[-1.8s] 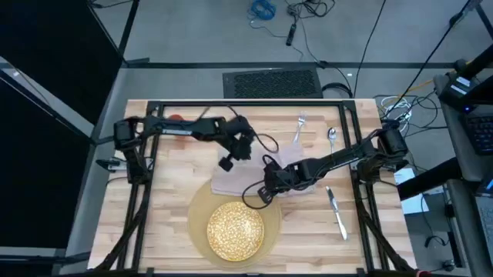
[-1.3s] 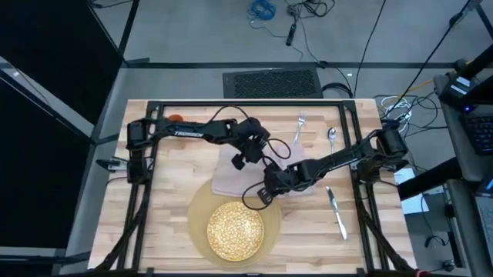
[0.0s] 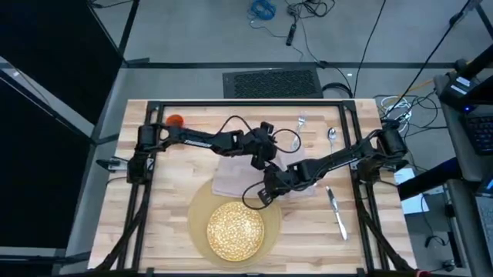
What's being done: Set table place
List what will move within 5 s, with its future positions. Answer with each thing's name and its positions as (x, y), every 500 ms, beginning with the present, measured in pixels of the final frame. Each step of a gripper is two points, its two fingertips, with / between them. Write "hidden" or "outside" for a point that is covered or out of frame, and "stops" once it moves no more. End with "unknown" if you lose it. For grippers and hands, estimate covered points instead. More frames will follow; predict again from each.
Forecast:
pale pink cloth napkin: (262, 172) (263, 173) (263, 174) (264, 177) (265, 178) (265, 180) (266, 182) (266, 182) (266, 183) (267, 183) (266, 179)
left gripper: (271, 157)/(273, 145) (270, 159)/(273, 150) (270, 162)/(272, 155) (270, 169)/(272, 165) (271, 169)/(273, 166) (271, 166)/(273, 163) (269, 166)/(271, 163) (268, 166)/(270, 163) (268, 167)/(271, 164) (269, 168)/(271, 165) (266, 160)/(269, 157)

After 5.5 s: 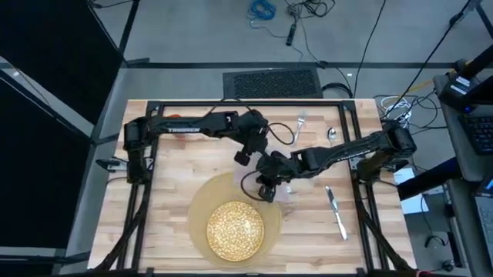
pale pink cloth napkin: (263, 175) (261, 172) (249, 163) (236, 154) (226, 147) (223, 146) (218, 145) (210, 147) (236, 149) (262, 152) (267, 156)
left gripper: (263, 148)/(266, 145) (259, 143)/(261, 140) (244, 136)/(246, 133) (229, 128)/(231, 125) (216, 122)/(217, 119) (209, 119)/(211, 116) (205, 118)/(207, 115) (215, 126)/(216, 122) (237, 134)/(239, 131) (259, 142)/(261, 139) (252, 140)/(253, 134)
right gripper: (260, 175)/(259, 166) (256, 165)/(255, 155) (266, 157)/(266, 148) (276, 150)/(278, 140) (284, 143)/(287, 133) (285, 141)/(287, 131) (285, 139)/(287, 129) (285, 137)/(287, 127) (287, 138)/(289, 128) (288, 140)/(291, 130) (289, 148)/(290, 137)

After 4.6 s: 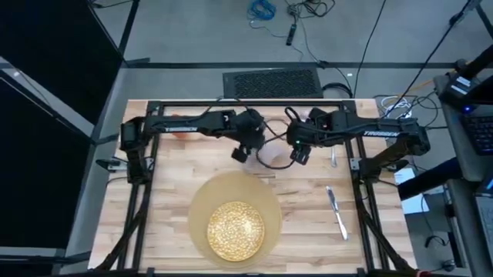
left gripper: (263, 144)/(266, 141) (250, 139)/(249, 132) (241, 137)/(238, 127) (243, 138)/(239, 128) (246, 143)/(243, 133) (244, 153)/(244, 142) (244, 155)/(245, 144) (246, 150)/(246, 139) (249, 148)/(248, 138) (254, 148)/(253, 139) (260, 141)/(260, 136)
right gripper: (289, 140)/(291, 130) (289, 150)/(290, 139) (289, 159)/(289, 148) (285, 163)/(284, 153) (275, 157)/(274, 146) (264, 157)/(265, 146) (263, 168)/(266, 157) (270, 170)/(272, 160) (273, 171)/(276, 162) (273, 172)/(276, 164) (274, 173)/(275, 169)

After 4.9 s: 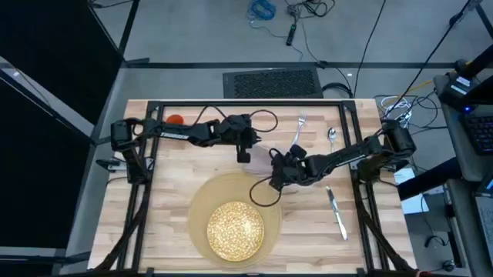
pale pink cloth napkin: (262, 160) (262, 160) (262, 160) (262, 160) (262, 160) (262, 160) (262, 159) (261, 157) (259, 145) (255, 127) (255, 135)
left gripper: (260, 141)/(260, 137) (260, 144)/(260, 135) (258, 149)/(259, 139) (256, 153)/(258, 143) (256, 152)/(257, 145) (257, 151)/(258, 147) (258, 151)/(258, 148) (255, 147)/(255, 144) (249, 134)/(249, 131) (242, 116)/(242, 113) (239, 128)/(239, 125)
right gripper: (273, 173)/(275, 168) (274, 172)/(275, 169) (274, 172)/(275, 169) (274, 172)/(275, 169) (274, 172)/(275, 169) (274, 172)/(275, 169) (274, 171)/(274, 168) (272, 166)/(273, 163) (270, 148)/(270, 145) (268, 124)/(268, 121) (267, 135)/(268, 132)

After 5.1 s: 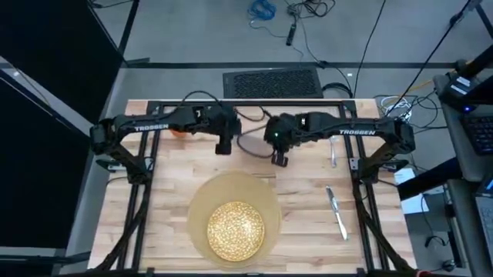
pale pink cloth napkin: (255, 138) (253, 127) (255, 123) (257, 137) (251, 145) (246, 148) (242, 151) (238, 153) (236, 152) (234, 150) (231, 147)
left gripper: (239, 132)/(239, 129) (241, 116)/(241, 113) (239, 111)/(239, 108) (241, 126)/(241, 123) (240, 127)/(240, 124) (233, 132)/(233, 129) (226, 138)/(227, 135) (221, 142)/(222, 139) (220, 139)/(220, 136) (218, 135)/(218, 131) (217, 129)/(215, 122)
right gripper: (267, 139)/(268, 136) (266, 127)/(267, 124) (266, 117)/(267, 114) (265, 135)/(266, 132) (263, 132)/(263, 129) (262, 138)/(263, 134) (262, 143)/(262, 140) (261, 147)/(262, 144) (261, 147)/(262, 144) (260, 147)/(261, 142) (256, 143)/(257, 137)

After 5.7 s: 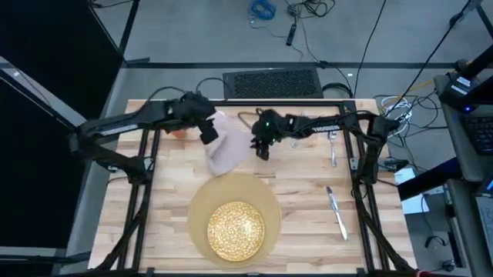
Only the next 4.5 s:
pale pink cloth napkin: (228, 143) (228, 143) (228, 143) (228, 143) (228, 143) (228, 143) (230, 143) (238, 144) (247, 144) (254, 145)
left gripper: (215, 122)/(210, 111) (216, 121)/(211, 112) (219, 122)/(213, 115) (220, 125)/(216, 117) (221, 127)/(217, 119) stops
right gripper: (251, 139)/(253, 129) (246, 131)/(249, 122) (235, 129)/(238, 120) (237, 128)/(240, 118) (239, 128)/(241, 119) (237, 128)/(240, 120) (237, 127)/(239, 123) (240, 128)/(241, 125) (243, 129)/(244, 126) (246, 130)/(246, 127)

